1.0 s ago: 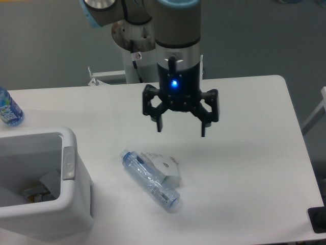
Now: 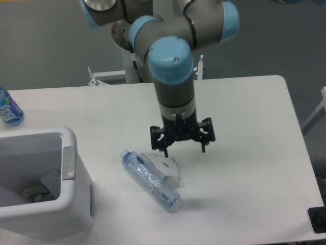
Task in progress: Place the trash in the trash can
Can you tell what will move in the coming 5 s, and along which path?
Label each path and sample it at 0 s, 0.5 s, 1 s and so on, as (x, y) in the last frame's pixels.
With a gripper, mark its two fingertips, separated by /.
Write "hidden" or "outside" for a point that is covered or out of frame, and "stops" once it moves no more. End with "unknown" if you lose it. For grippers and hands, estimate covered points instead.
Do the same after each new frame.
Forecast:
white paper wrapper: (164, 167) (164, 167) (165, 168) (169, 169) (178, 165) (168, 171) (105, 175) (40, 168) (40, 185) (49, 189) (49, 189)
gripper: (206, 145)/(172, 150) (183, 168)/(154, 175) (179, 169)/(153, 176) (171, 169)/(168, 169) (177, 161)/(177, 161) (181, 162)/(181, 162) (121, 162)/(121, 162) (45, 149)/(45, 149) (51, 160)/(1, 145) (87, 163)/(37, 154) (160, 181)/(120, 188)

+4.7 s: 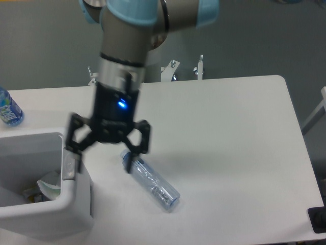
clear plastic bottle: (151, 181) (151, 181) (151, 181) (151, 181) (151, 181) (151, 181) (155, 179) (159, 178) (169, 190) (169, 191) (117, 189)
gripper: (126, 170)/(80, 169) (173, 192)/(138, 202) (184, 194)/(156, 206) (189, 185)/(163, 197) (186, 187)/(161, 200) (182, 190)/(157, 202) (178, 192)/(161, 201) (178, 192)/(163, 199) (191, 203)/(173, 213) (210, 208)/(187, 218) (151, 198)/(117, 200)

